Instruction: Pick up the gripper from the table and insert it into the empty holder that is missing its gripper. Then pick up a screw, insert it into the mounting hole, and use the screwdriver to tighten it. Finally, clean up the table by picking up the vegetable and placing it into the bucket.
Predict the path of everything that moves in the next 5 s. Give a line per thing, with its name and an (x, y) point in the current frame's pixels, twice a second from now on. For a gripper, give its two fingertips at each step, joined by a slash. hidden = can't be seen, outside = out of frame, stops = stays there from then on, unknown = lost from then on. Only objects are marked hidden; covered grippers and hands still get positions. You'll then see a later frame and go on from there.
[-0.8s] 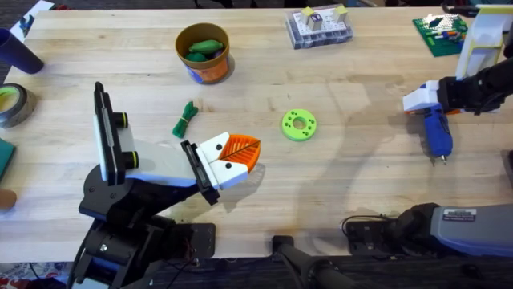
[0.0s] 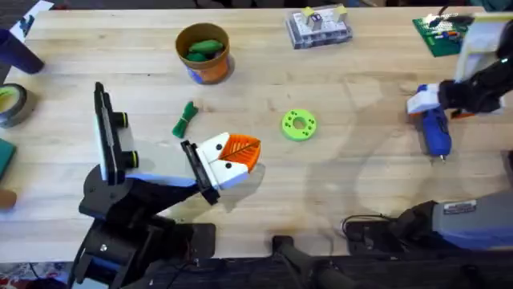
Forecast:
blue electric screwdriver: (435, 121) (435, 121) (435, 121) (460, 93) (486, 64) (477, 47) (355, 44) (252, 45) (220, 59) (206, 66) (205, 68)
robot's right gripper: (415, 113)/(453, 114) (408, 116)/(443, 117) (413, 109)/(441, 110) (430, 108)/(430, 108) (488, 44)/(488, 44) outside outside (228, 8)/(228, 8) (191, 39)/(191, 39) (185, 55)/(185, 55) (185, 55)/(185, 55)

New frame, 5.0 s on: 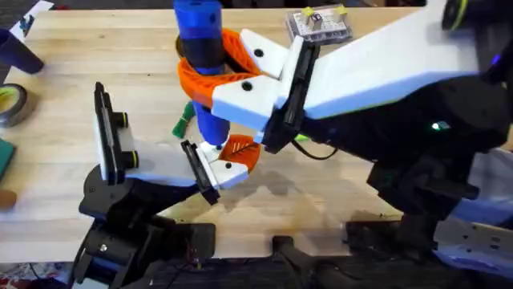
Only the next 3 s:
blue electric screwdriver: (205, 68) (205, 70) (207, 51) (210, 27) (223, 17) (296, 54) (338, 83)
robot's right gripper: (185, 55)/(185, 55) (185, 59)/(185, 59) (185, 61)/(185, 61) (182, 58)/(182, 58) outside (281, 38)/(281, 38) (318, 77)/(318, 77)

